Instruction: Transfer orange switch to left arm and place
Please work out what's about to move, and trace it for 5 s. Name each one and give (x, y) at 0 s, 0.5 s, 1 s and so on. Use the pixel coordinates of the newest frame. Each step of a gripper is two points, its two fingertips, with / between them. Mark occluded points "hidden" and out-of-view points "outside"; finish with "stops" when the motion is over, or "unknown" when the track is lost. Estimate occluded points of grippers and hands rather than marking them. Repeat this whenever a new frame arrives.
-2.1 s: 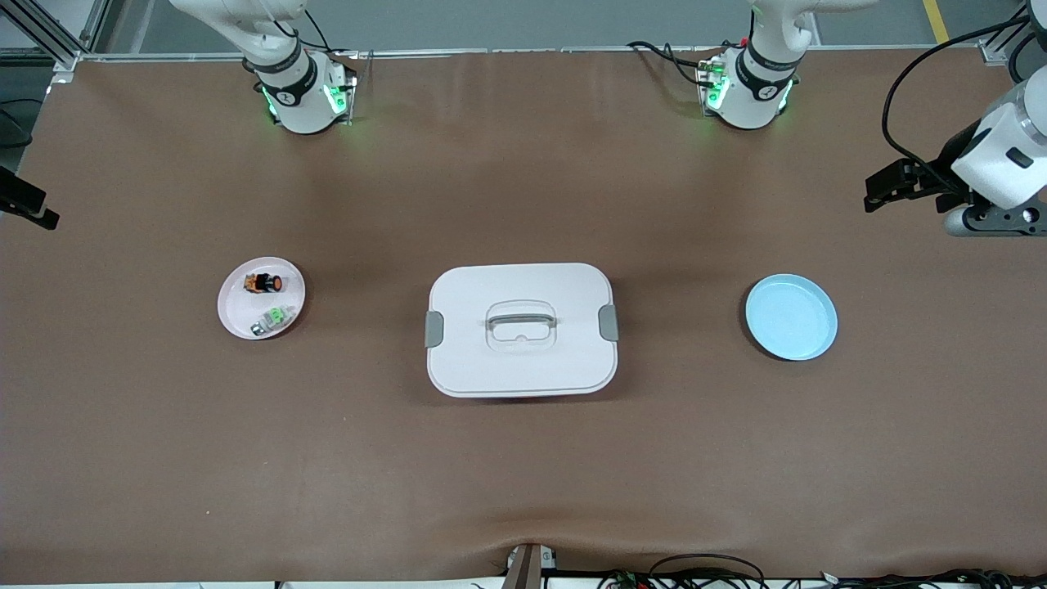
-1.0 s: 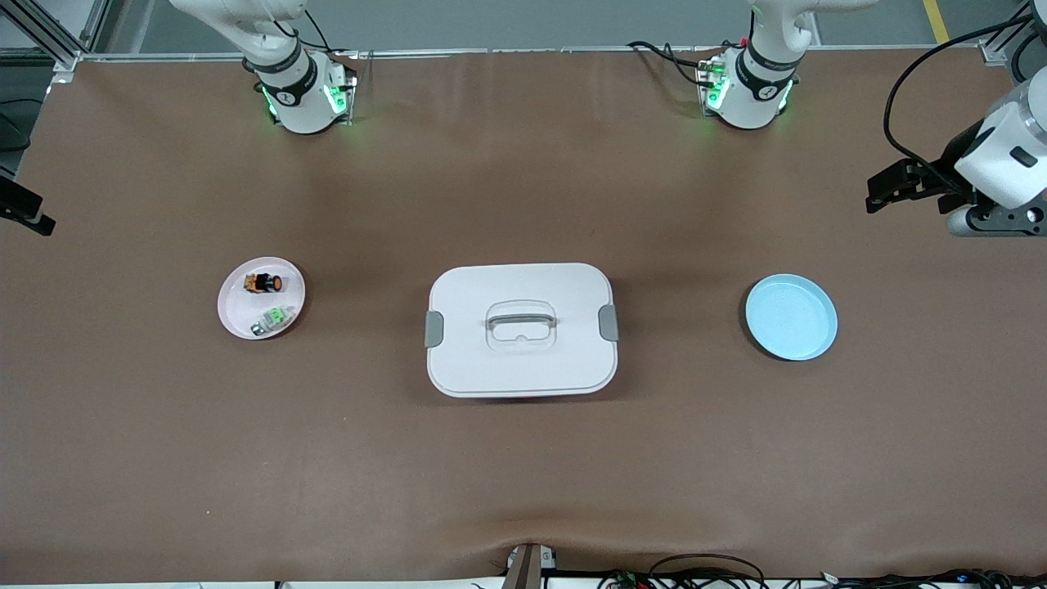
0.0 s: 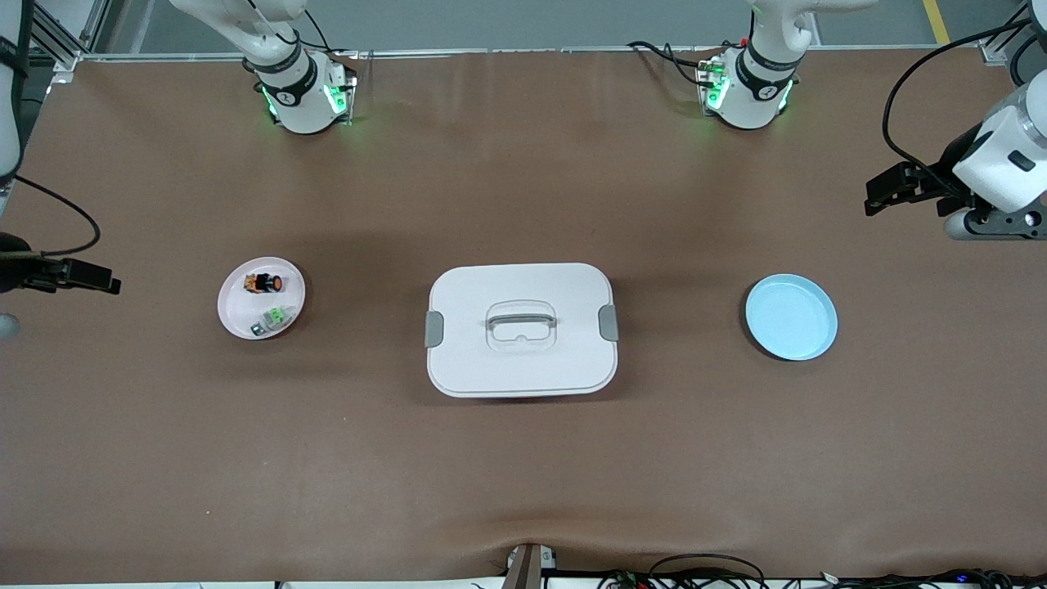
robot's right gripper: (58, 287)/(116, 288) (102, 299)/(152, 301) (144, 292)/(187, 296) (188, 284)/(226, 289) (209, 281)/(247, 286) (237, 280)/(276, 283) (240, 280)/(279, 280) (242, 279)/(280, 280) (241, 280)/(279, 282) stops

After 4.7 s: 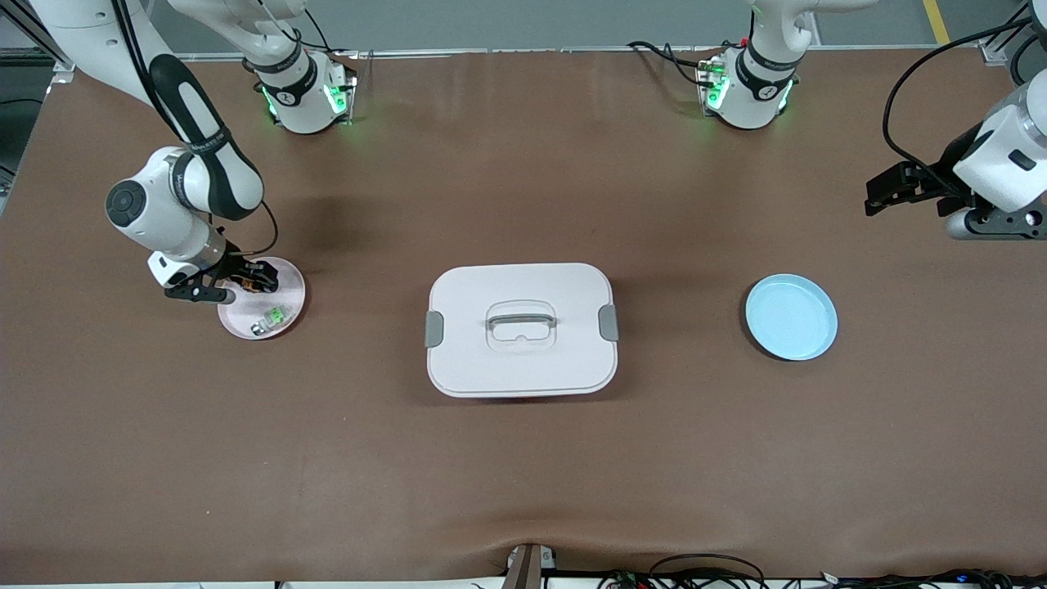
orange and black switch: (262, 281) (264, 280) (267, 278) (272, 276) (319, 276) (380, 270) (433, 267) (467, 271) (490, 279) (494, 284) (500, 292)
robot's left gripper: (869, 210)/(936, 211) (869, 210)/(936, 211) (856, 207)/(919, 210) (803, 177)/(851, 194) (685, 161)/(726, 185) (577, 210)/(620, 226) (498, 228)/(542, 239) (472, 241)/(515, 249) (474, 259)/(516, 266) (476, 267)/(519, 276) (483, 276)/(499, 280)
robot's right gripper: (243, 282)/(272, 284) (245, 279)/(273, 282) (255, 266)/(278, 280) (259, 266)/(277, 288) (313, 263)/(326, 294) (383, 252)/(392, 290) (434, 244)/(438, 288) (469, 249)/(471, 295) (492, 253)/(494, 300) (497, 256)/(498, 303) (502, 262)/(503, 308)

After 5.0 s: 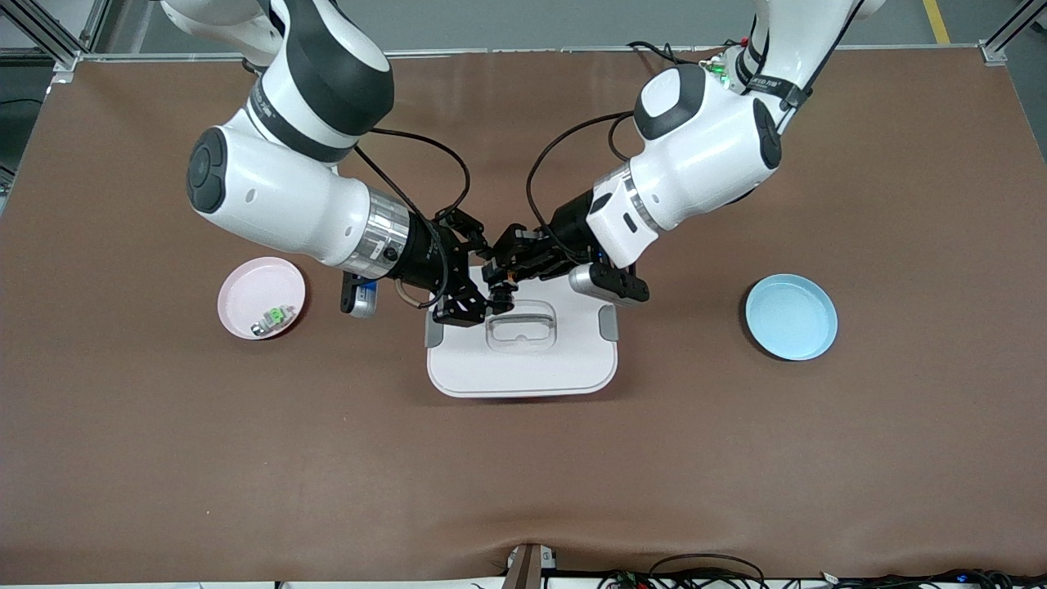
orange and black switch: (501, 293) (502, 299) (504, 298) (532, 289) (636, 257) (762, 234) (861, 244) (881, 264) (866, 290) (848, 300) (827, 301)
robot's left gripper: (483, 276)/(500, 280) (484, 278)/(500, 282) (487, 280)/(503, 285) (516, 270)/(532, 275) (607, 234)/(627, 241) (742, 216)/(764, 217) (838, 238)/(854, 226) (868, 272)/(877, 254) (865, 308)/(865, 288) (832, 309)/(830, 291) (814, 309)/(812, 292)
robot's right gripper: (502, 262)/(503, 308) (505, 260)/(506, 317) (494, 264)/(493, 326) (414, 269)/(424, 329) (296, 274)/(320, 323) (185, 282)/(225, 311) (120, 294)/(171, 309) (87, 309)/(144, 316) (55, 314)/(116, 316) (22, 301)/(88, 303) (12, 280)/(81, 281)

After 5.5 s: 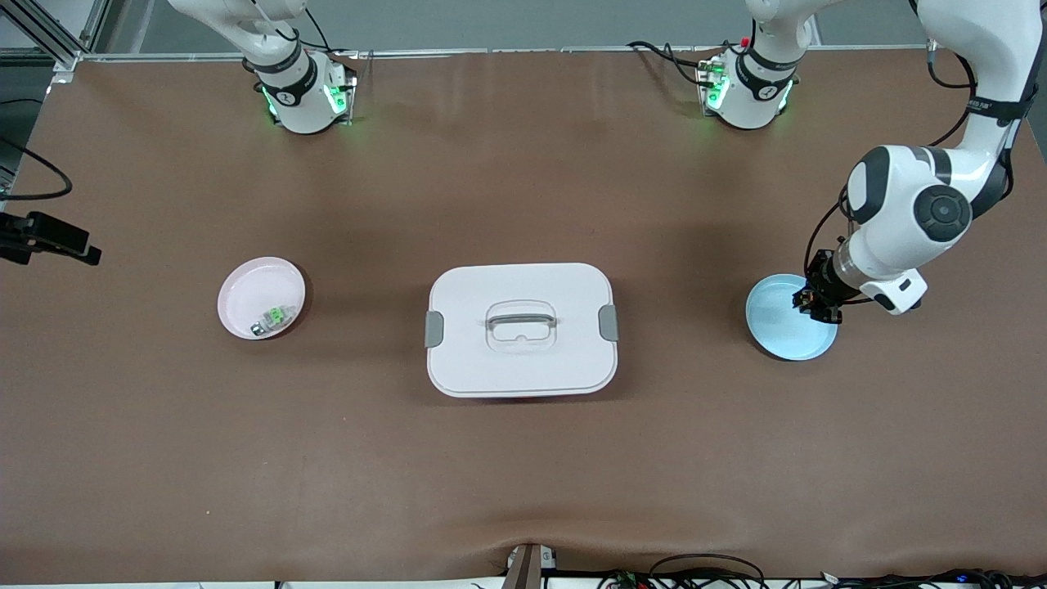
robot's left gripper: (806, 311)/(805, 295) (801, 316)/(799, 301) (789, 323)/(787, 308) (788, 325)/(787, 310) (793, 338)/(791, 300) (797, 345)/(792, 305) (798, 347)/(793, 306) (798, 353)/(793, 312) (799, 348)/(806, 309) (789, 334)/(815, 304) (783, 321)/(825, 310)
robot's right gripper: (31, 258)/(96, 258) (25, 246)/(94, 244) (7, 245)/(78, 242) (2, 235)/(72, 237) (2, 235)/(72, 237) (4, 233)/(76, 236) (7, 228)/(79, 231) stops

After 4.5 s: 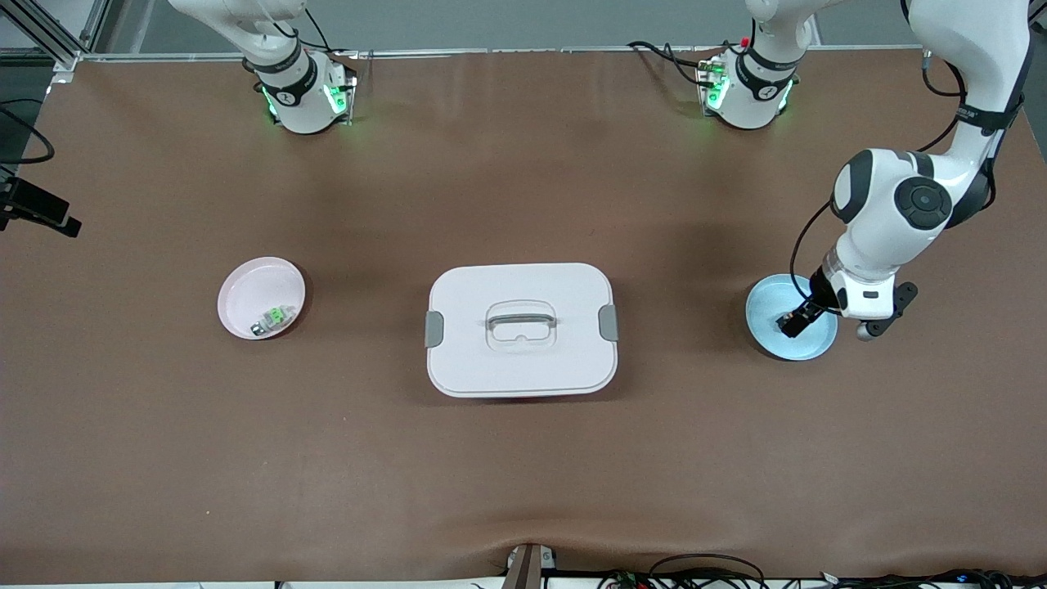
robot's left gripper: (789, 333)/(816, 305) (782, 320)/(825, 311) (786, 316)/(833, 314) (802, 307)/(853, 308) (834, 286)/(892, 288) (846, 256)/(908, 255) (885, 248)/(952, 247) (890, 258)/(956, 257) (879, 254)/(944, 254) (880, 249)/(945, 250) (899, 240)/(964, 239)

